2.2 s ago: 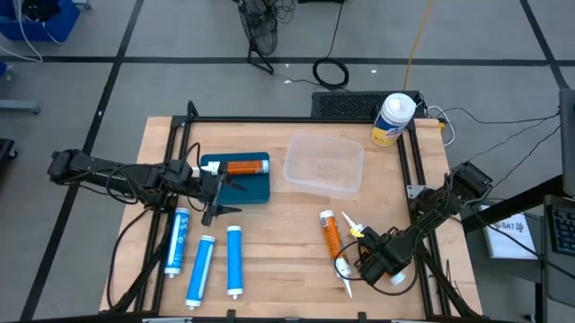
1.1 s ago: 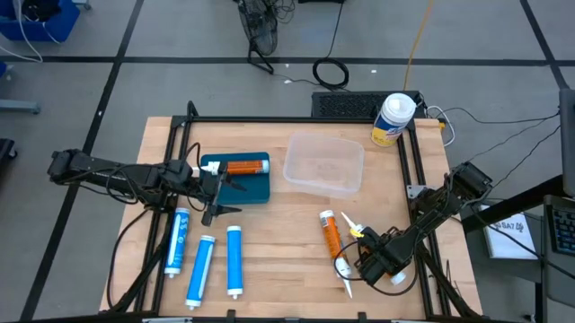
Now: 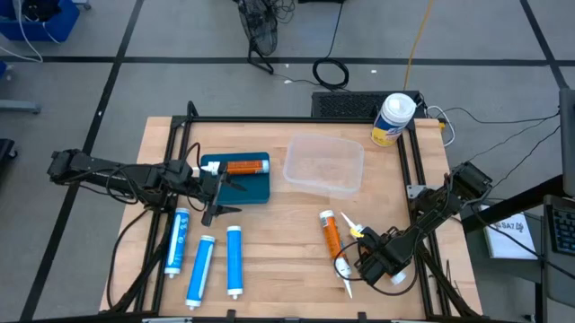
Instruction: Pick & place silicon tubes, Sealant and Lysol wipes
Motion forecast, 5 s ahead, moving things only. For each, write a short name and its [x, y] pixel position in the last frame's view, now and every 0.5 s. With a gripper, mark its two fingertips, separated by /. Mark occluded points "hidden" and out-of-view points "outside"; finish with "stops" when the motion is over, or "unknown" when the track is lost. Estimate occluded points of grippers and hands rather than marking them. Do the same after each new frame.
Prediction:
orange sealant tube with white nozzle: [376, 251] [376, 251] [374, 249] [368, 244] [355, 247] [341, 249] [326, 246] [313, 243] [308, 248] [303, 252] [299, 244]
orange sealant tube with white nozzle: [336, 249] [336, 249] [336, 249] [335, 250] [331, 251] [326, 252] [325, 253] [329, 252] [338, 249] [348, 246] [359, 243]
robot's left gripper: [249, 191]/[243, 210] [249, 191]/[243, 210] [249, 191]/[243, 210] [249, 191]/[243, 210] [249, 191]/[243, 210] [249, 191]/[243, 210] [249, 191]/[243, 210] [249, 194]/[243, 212] [267, 216]/[258, 235] [280, 217]/[273, 237] [298, 239]/[289, 258]
robot's right gripper: [373, 252]/[381, 244] [373, 252]/[381, 244] [369, 251]/[378, 243] [366, 249]/[373, 239] [356, 253]/[362, 242] [336, 254]/[339, 241] [318, 256]/[319, 240] [300, 256]/[298, 240] [298, 262]/[295, 246] [296, 261]/[293, 244] [294, 255]/[291, 238]

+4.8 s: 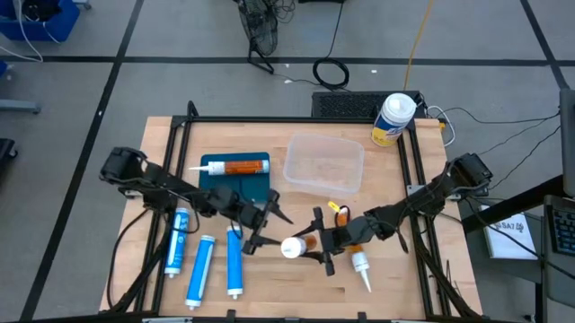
orange sealant tube with white nozzle: [299, 245] [298, 244] [297, 242] [296, 240] [295, 239] [295, 239] [295, 239] [293, 238] [282, 221] [252, 182] [235, 170]
orange sealant tube with white nozzle: [354, 244] [366, 241] [378, 238] [392, 234] [403, 231] stops
robot's left gripper: [294, 227]/[285, 246] [301, 238]/[293, 258] [305, 234]/[298, 254] [306, 232]/[300, 252] [306, 231]/[300, 251] [306, 231]/[300, 251] [306, 231]/[300, 251] [305, 236]/[300, 251] [293, 213]/[292, 228] [256, 168]/[260, 182] [237, 160]/[242, 171]
robot's right gripper: [294, 254]/[291, 238] [294, 254]/[291, 238] [289, 248]/[287, 233] [289, 248]/[287, 232] [289, 248]/[287, 233] [289, 248]/[287, 233] [289, 248]/[287, 233] [290, 249]/[287, 233] [287, 241]/[287, 224] stops

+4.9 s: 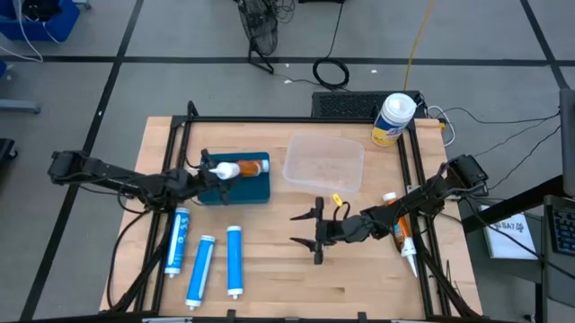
robot's left gripper: [239, 161]/[245, 173] [239, 162]/[244, 174] [242, 163]/[246, 174] [246, 162]/[250, 173] [247, 161]/[251, 172] [246, 156]/[253, 176] [246, 158]/[252, 175] [246, 158]/[252, 176] [248, 157]/[255, 178] [247, 162]/[254, 183] [240, 154]/[248, 174]

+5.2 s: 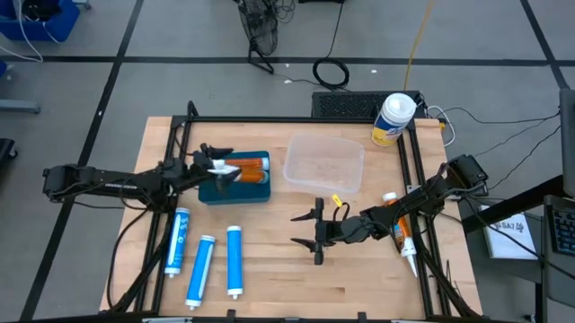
orange sealant tube with white nozzle: [402, 231] [402, 231] [402, 231] [402, 231] [402, 231] [402, 231] [402, 231] [402, 231] [403, 231] [401, 231] [379, 238]
robot's left gripper: [235, 149]/[243, 169] [227, 145]/[235, 165] [222, 142]/[231, 161] [219, 142]/[227, 161] [217, 146]/[221, 168] [218, 147]/[221, 169] [220, 149]/[224, 170] stops
robot's right gripper: [289, 238]/[289, 221] [289, 237]/[289, 221] [289, 238]/[289, 221] [289, 238]/[290, 221] [289, 238]/[290, 221] [289, 238]/[290, 221] [305, 238]/[306, 223] [368, 220]/[379, 212] [393, 224]/[406, 218] [389, 233]/[401, 226] [364, 244]/[374, 235]

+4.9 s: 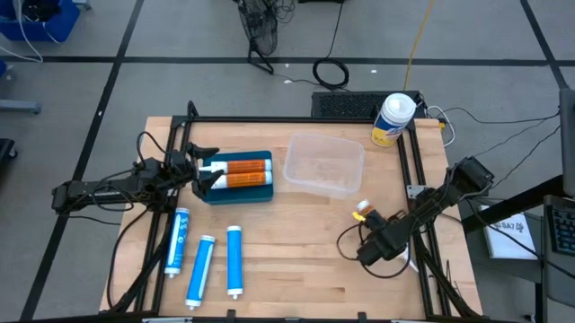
orange sealant tube with white nozzle: [386, 234] [351, 253] [324, 253] [305, 257] [297, 257] [290, 254] [284, 236] [281, 228] stops
robot's left gripper: [221, 149]/[226, 171] [221, 150]/[226, 171] [221, 150]/[226, 171] [221, 150]/[226, 171] [221, 150]/[226, 171] [221, 150]/[226, 171] [230, 160]/[231, 182] [243, 171]/[242, 195] [259, 189]/[255, 216] [284, 210]/[277, 237] [290, 218]/[282, 247]
robot's right gripper: [375, 238]/[385, 230] [339, 260]/[344, 247] [315, 261]/[315, 249] [300, 265]/[298, 252] [294, 264]/[292, 251] [289, 262]/[286, 248] [280, 244]/[278, 230] [277, 233]/[276, 219] stops

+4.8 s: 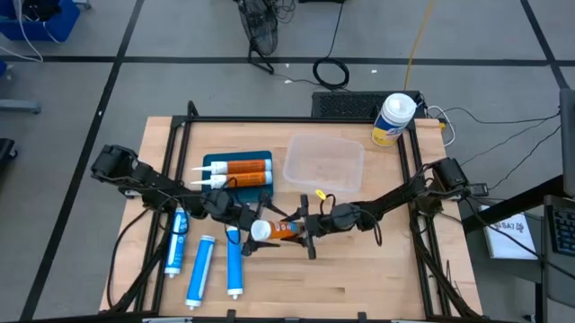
orange sealant tube with white nozzle: [282, 230] [282, 229] [284, 223] [256, 192] [243, 184] [233, 185] [233, 185] [236, 185] [242, 184] stops
robot's left gripper: [290, 217]/[282, 246] [291, 215]/[283, 243] [289, 215]/[287, 229] [265, 188]/[269, 201] [247, 176]/[253, 188] [234, 180]/[237, 193] [237, 180]/[239, 193] [240, 178]/[241, 190] [247, 178]/[248, 190] stops

